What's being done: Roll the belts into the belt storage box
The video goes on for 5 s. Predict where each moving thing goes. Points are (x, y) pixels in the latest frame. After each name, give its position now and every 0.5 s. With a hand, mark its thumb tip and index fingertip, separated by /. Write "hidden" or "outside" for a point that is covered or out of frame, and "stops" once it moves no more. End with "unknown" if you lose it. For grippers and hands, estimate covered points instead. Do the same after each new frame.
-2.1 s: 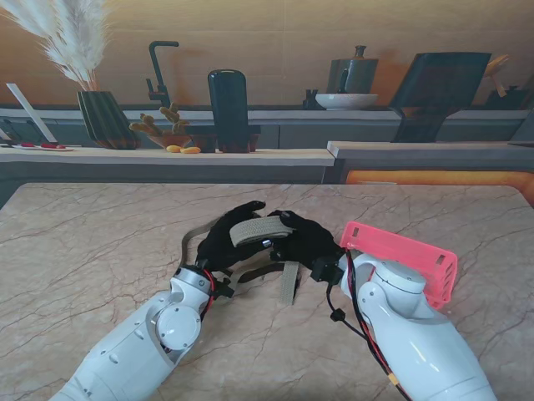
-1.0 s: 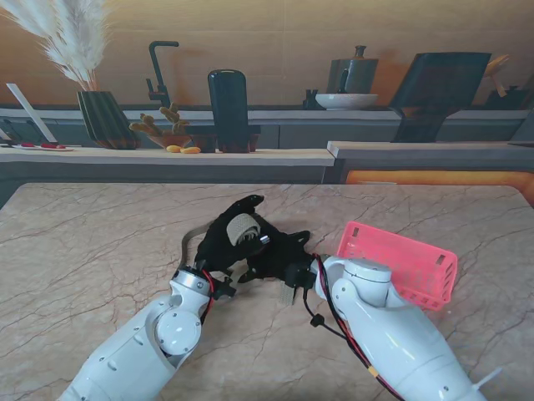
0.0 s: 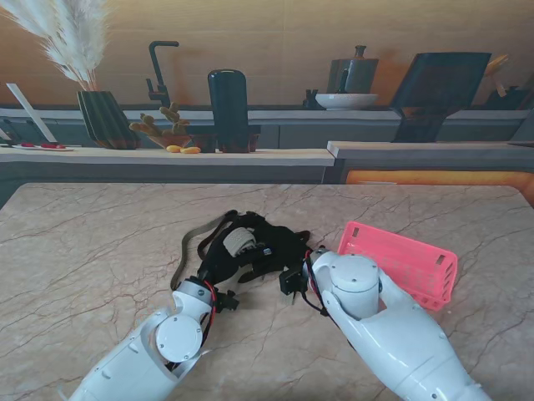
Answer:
gray woven belt: (241, 241) (239, 233) (240, 226) (239, 221) (239, 221) (240, 223) (246, 224) (256, 222) (286, 212) (334, 220) (369, 236)
left hand: (269, 251)/(264, 220) (263, 239)/(257, 212) (262, 231)/(253, 212) (259, 227)/(245, 209) (257, 227)/(242, 209) (255, 230)/(243, 212) (260, 235)/(246, 213) (269, 240)/(254, 211) (269, 240)/(259, 206) (262, 234)/(255, 201) (251, 227)/(242, 195)
right hand: (240, 280)/(255, 224) (262, 255)/(257, 225) (267, 228)/(270, 209) (253, 244)/(262, 210) (232, 242)/(249, 209) (224, 235)/(247, 209) (231, 227)/(255, 209) (245, 217)/(271, 203) (273, 211)/(297, 187) (316, 227)/(330, 192) (351, 245)/(356, 208)

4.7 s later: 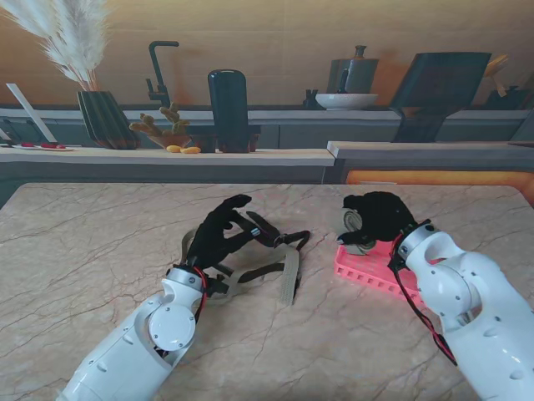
gray woven belt: (360, 231) (375, 240) (374, 248) (372, 256) (372, 259) (371, 259) (371, 259) (369, 261) stops
left hand: (258, 231)/(250, 198) (245, 224)/(235, 193) (242, 223)/(232, 192) (241, 223)/(231, 193) (240, 223)/(230, 193) (239, 221)/(229, 193) (238, 220)/(227, 192) stops
right hand: (339, 241)/(345, 202) (360, 249)/(364, 212) (359, 258)/(362, 223) (356, 264)/(361, 231) (353, 267)/(363, 238) (351, 263)/(365, 241) (349, 261)/(365, 242) (346, 263)/(363, 243) (344, 264)/(361, 243) (343, 262)/(358, 239) (340, 260)/(354, 235)

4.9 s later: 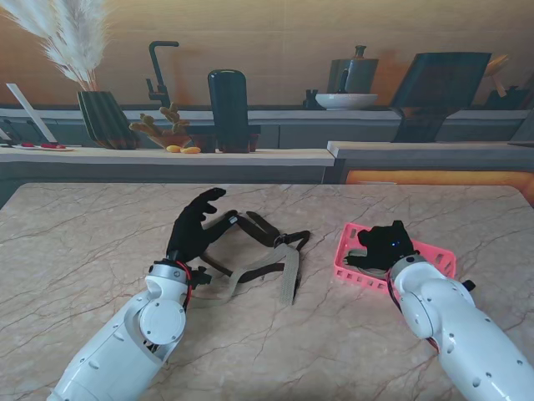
beige woven belt with buckle: (234, 265) (234, 265) (234, 265) (234, 265) (234, 264) (234, 263) (233, 260) (231, 256) (229, 256) stops
left hand: (236, 218)/(225, 191) (235, 218)/(224, 191) (233, 218)/(222, 191) (232, 218)/(221, 191) (232, 219)/(223, 192) (233, 220)/(224, 193) (238, 226)/(230, 193) (246, 236)/(238, 192) (256, 245)/(251, 196) (264, 251)/(264, 204) (267, 245)/(268, 216)
right hand: (345, 260)/(360, 235) (322, 262)/(334, 236) (299, 264)/(308, 238) (278, 267)/(283, 240) (282, 262)/(281, 239) (287, 257)/(280, 238) (288, 252)/(273, 229) (286, 246)/(262, 217) (277, 248)/(257, 218) (269, 252)/(254, 223) (269, 255)/(256, 229)

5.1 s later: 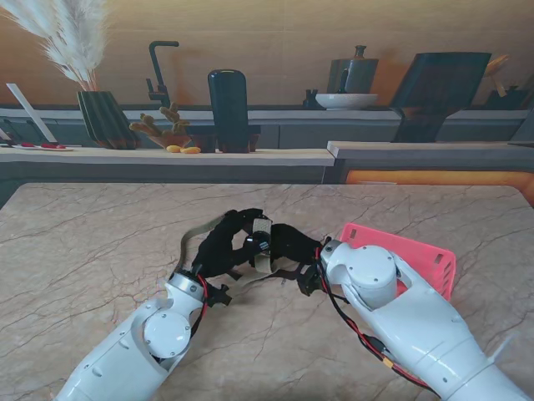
left hand: (267, 244)/(266, 216) (267, 239)/(258, 216) (265, 238)/(255, 217) (262, 230)/(252, 214) (264, 231)/(253, 214) (266, 234)/(262, 205) (264, 233)/(262, 202) (262, 231)/(262, 198) (260, 234)/(264, 199) (264, 241)/(259, 197) (269, 246)/(254, 216)
right hand: (269, 255)/(256, 229) (269, 255)/(258, 230) (269, 255)/(259, 228) (266, 255)/(266, 228) (274, 245)/(271, 219) (269, 233)/(266, 202) (266, 233)/(263, 199) (259, 239)/(261, 206) (256, 237)/(257, 212) (255, 233)/(255, 215) (255, 224)/(249, 211)

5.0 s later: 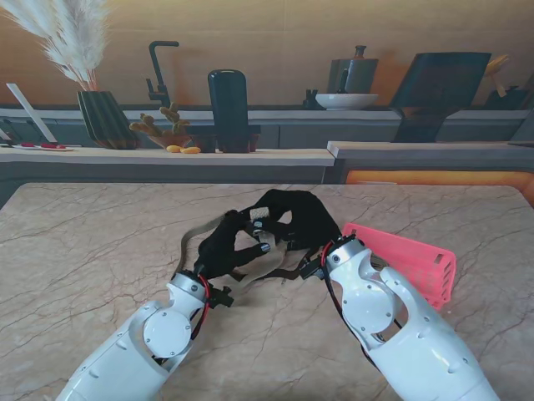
left hand: (269, 246)/(254, 216) (271, 241)/(253, 229) (270, 243)/(262, 232) (270, 245)/(271, 235) (260, 243)/(271, 238) (252, 243)/(263, 242) (250, 244)/(260, 246) (262, 250)/(254, 238) (262, 249)/(247, 227) (268, 250)/(257, 228) (273, 253)/(266, 231)
right hand: (255, 224)/(249, 211) (249, 219)/(247, 203) (251, 219)/(250, 203) (254, 220)/(253, 203) (255, 228)/(253, 212) (258, 248)/(249, 226) (258, 268)/(242, 235) (259, 273)/(241, 238) (264, 272)/(250, 238) (269, 254)/(262, 218) (270, 243)/(264, 213)

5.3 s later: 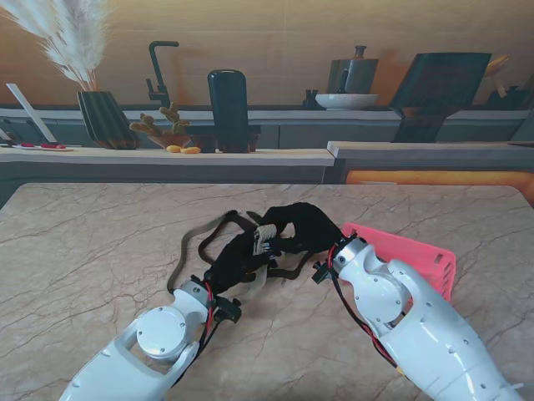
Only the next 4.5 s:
beige woven belt with buckle: (226, 259) (231, 252) (239, 238) (236, 245) (234, 254) (233, 257) (232, 258) (234, 253) stops
left hand: (274, 254)/(268, 234) (276, 248)/(271, 229) (273, 243)/(275, 230) (272, 245)/(275, 232) (262, 242)/(269, 236) (261, 245)/(262, 236) (264, 250)/(255, 235) (266, 247)/(253, 227) (267, 246)/(256, 222) (269, 251)/(264, 227)
right hand: (265, 245)/(259, 224) (266, 224)/(264, 204) (270, 195)/(268, 176) (261, 205)/(260, 188) (259, 226)/(254, 210) (259, 244)/(248, 225) (258, 260)/(242, 238) (262, 248)/(252, 212) (264, 238)/(260, 198) (261, 243)/(256, 214)

